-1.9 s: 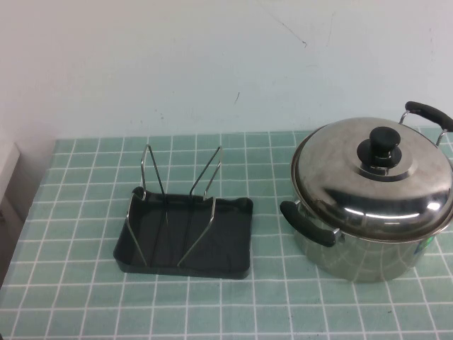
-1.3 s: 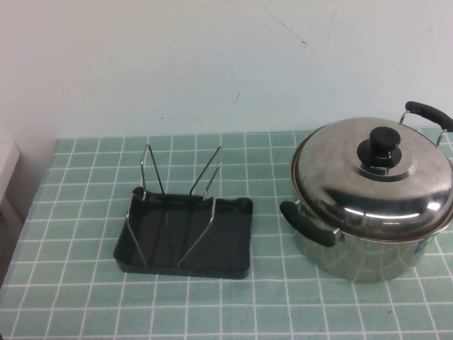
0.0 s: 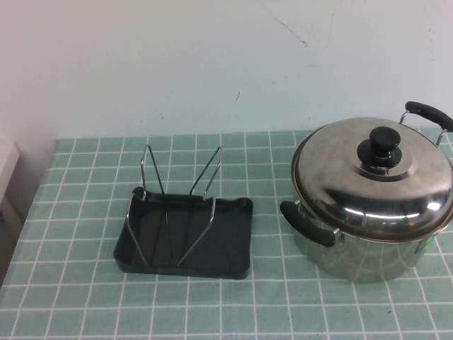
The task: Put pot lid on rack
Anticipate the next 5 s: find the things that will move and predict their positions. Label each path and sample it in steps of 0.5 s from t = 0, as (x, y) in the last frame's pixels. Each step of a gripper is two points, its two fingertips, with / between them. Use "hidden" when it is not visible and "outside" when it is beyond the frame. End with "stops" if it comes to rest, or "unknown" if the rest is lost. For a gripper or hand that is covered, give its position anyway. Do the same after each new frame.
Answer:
steel pot lid with black knob: (374, 177) (374, 177) (374, 177) (374, 177) (373, 175) (372, 172) (324, 169) (230, 218) (160, 243) (127, 230) (105, 167)
robot's left gripper: outside outside outside outside outside outside (98, 259)/(71, 240) (126, 254)/(107, 222) (131, 254)/(120, 241) (124, 244)/(120, 241) (117, 163)/(121, 160)
robot's right gripper: outside outside outside (414, 85)/(443, 71) (357, 144)/(401, 126) (367, 132)/(392, 121) (372, 80)/(401, 61) (215, 174)/(234, 135) (144, 212)/(163, 170) (142, 210)/(165, 160) (160, 141)/(214, 62)

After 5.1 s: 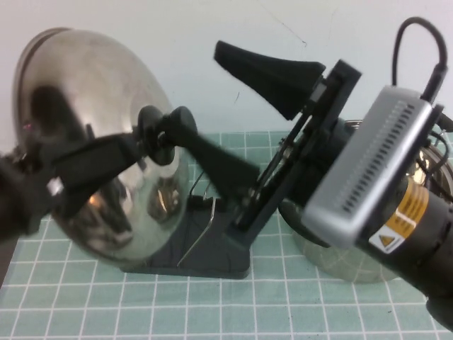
steel pot lid with black knob: (102, 147) (172, 140) (169, 138) (174, 147) (188, 174) stops
black tray with wire lid rack: (184, 223) (184, 223) (185, 223) (185, 223) (198, 225) stops
robot's left gripper: (126, 146)/(131, 144) (194, 138)/(199, 137) (193, 146)/(199, 146) (196, 168)/(201, 171) (212, 195)/(216, 199) (201, 186)/(224, 203) (168, 127)/(201, 152) outside outside (120, 200)/(120, 200) (146, 240)/(147, 240)
robot's right gripper: (181, 110)/(232, 48) (281, 142)/(282, 141) (321, 125)/(321, 125) (322, 125)/(322, 125) (321, 126)/(321, 126) (320, 127)/(320, 127) (322, 126)/(322, 126) outside outside outside (399, 309)/(399, 309)

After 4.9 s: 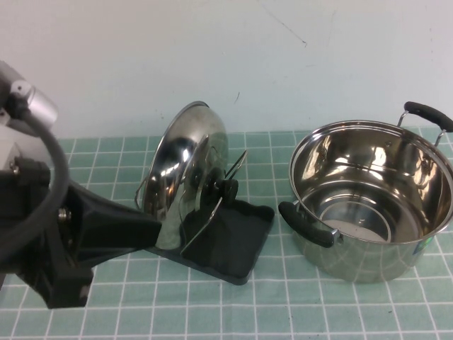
robot's left gripper: (153, 235)/(153, 235) (82, 212)/(82, 212) (45, 296)/(45, 297) (43, 302)/(43, 303) (32, 306)/(32, 306) outside outside outside stops

